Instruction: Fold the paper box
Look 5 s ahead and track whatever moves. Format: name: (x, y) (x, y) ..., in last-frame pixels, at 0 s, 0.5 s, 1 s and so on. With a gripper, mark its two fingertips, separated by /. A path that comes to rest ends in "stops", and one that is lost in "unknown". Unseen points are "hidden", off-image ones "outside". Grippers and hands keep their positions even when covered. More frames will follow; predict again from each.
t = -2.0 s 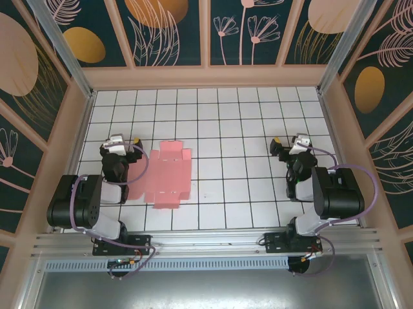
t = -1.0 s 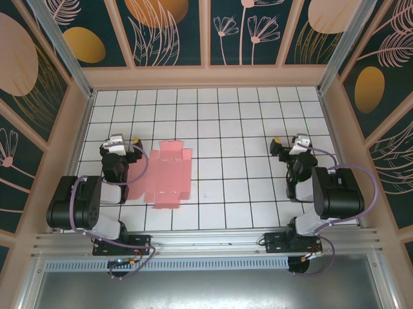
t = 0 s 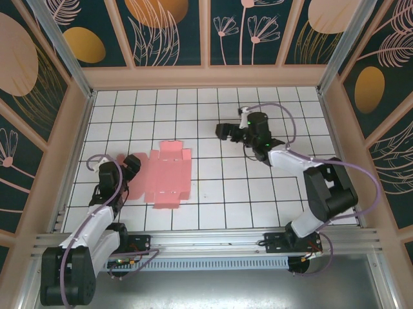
pink paper box: (159, 175) (159, 174) (170, 172) (183, 167) (186, 165) (188, 162) (202, 153) (211, 149) stops
robot's left gripper: (122, 172)/(133, 158) (135, 177)/(140, 170) (145, 179)/(147, 172) (164, 174)/(167, 167) (165, 172)/(168, 165) (164, 170)/(171, 155) (156, 164)/(168, 150) (155, 167)/(168, 153) (156, 164)/(170, 151) (157, 164)/(172, 152) (159, 162)/(174, 151)
robot's right gripper: (219, 127)/(237, 127) (193, 143)/(208, 146) (209, 158)/(223, 164) (214, 161)/(223, 167) (216, 160)/(221, 164) (216, 159)/(217, 159) (233, 148)/(234, 148) (242, 146)/(242, 146) (238, 144)/(238, 144) stops

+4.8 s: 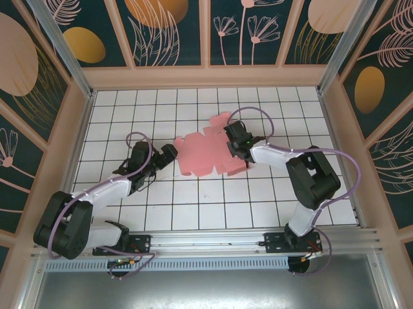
pink paper box: (210, 149) (208, 154) (205, 158) stops
robot's left gripper: (159, 163)/(173, 151) (163, 153)/(179, 143) (195, 115)/(211, 110) (211, 115)/(223, 114) (217, 128)/(226, 127) (220, 128)/(221, 128) (222, 128)/(222, 128) (204, 130)/(221, 126) (165, 122)/(180, 115) (175, 141)/(183, 138) (181, 142)/(189, 139)
robot's right gripper: (241, 142)/(241, 142) (237, 145)/(237, 145) (233, 145)/(233, 144) stops

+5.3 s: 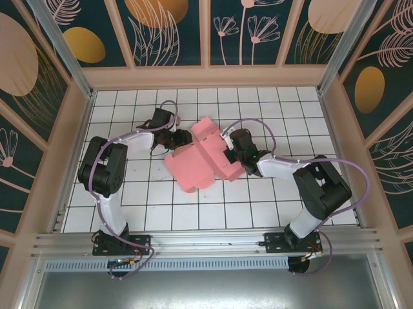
pink paper box: (204, 157) (203, 159) (203, 159) (203, 160) (203, 161) (202, 160) (204, 157) (213, 151) (214, 153) (213, 157) (213, 160)
robot's left gripper: (184, 143)/(191, 141) (183, 143)/(194, 139) (187, 138)/(197, 134) (197, 142)/(204, 140) (198, 150)/(207, 148) (186, 138)/(201, 134) (162, 130)/(178, 122) (155, 126)/(171, 116) (167, 118)/(179, 112) (182, 123)/(194, 120) (184, 127)/(194, 125)
robot's right gripper: (231, 144)/(231, 144) (230, 145)/(230, 145) (230, 145)/(230, 145) (230, 145)/(230, 145) (229, 146)/(229, 146) (230, 146)/(230, 146) (229, 141)/(229, 141) (229, 133)/(230, 133) (227, 137)/(227, 137) (225, 141)/(225, 141) (226, 142)/(226, 142)

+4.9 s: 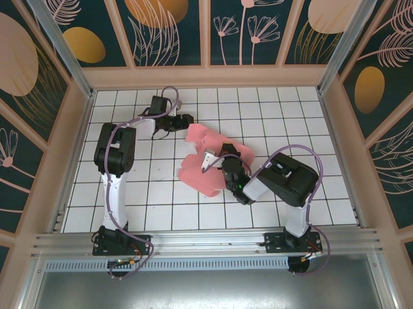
robot's left gripper: (184, 126)/(193, 123) (187, 138)/(197, 136) (189, 138)/(198, 138) (191, 143)/(201, 144) (193, 141)/(202, 142) (193, 142)/(202, 144) (186, 130)/(199, 131) (180, 131)/(194, 131) (179, 133)/(193, 133) stops
robot's right gripper: (226, 142)/(226, 142) (227, 142)/(227, 142) (227, 142)/(227, 142) (228, 142)/(228, 142) (226, 143)/(226, 142) (225, 143)/(225, 143) (226, 141)/(226, 141) (227, 136)/(227, 136) (230, 140)/(230, 140) (232, 138)/(238, 133) (233, 142)/(237, 137)

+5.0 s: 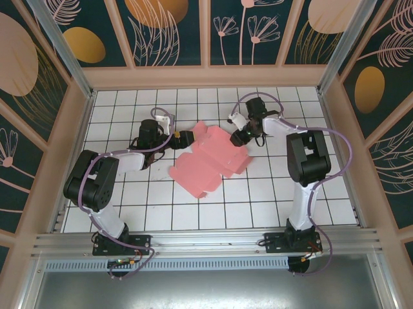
pink paper box: (208, 159) (209, 159) (210, 160) (212, 158) (217, 152) (221, 147) (218, 154) stops
robot's left gripper: (179, 134)/(193, 134) (179, 134)/(193, 135) (179, 134)/(193, 135) (177, 134)/(191, 134) (163, 134)/(178, 130) (160, 133)/(176, 129) (160, 130)/(176, 127) (164, 130)/(179, 126) (166, 124)/(179, 120) (178, 120)/(188, 123) (187, 133)/(196, 138)
robot's right gripper: (233, 141)/(237, 137) (232, 140)/(234, 138) (232, 143)/(234, 141) (235, 142)/(235, 142) (234, 137)/(234, 137) (234, 129)/(234, 129) (229, 137)/(229, 137) stops

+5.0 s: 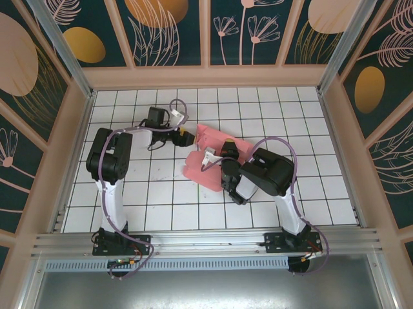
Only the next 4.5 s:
robot's left gripper: (188, 133)/(196, 139) (195, 139)/(201, 145) (183, 130)/(190, 135) (189, 116)/(194, 119) (194, 133)/(197, 135) (195, 137)/(200, 140) (194, 138)/(200, 143) (196, 139)/(202, 145) stops

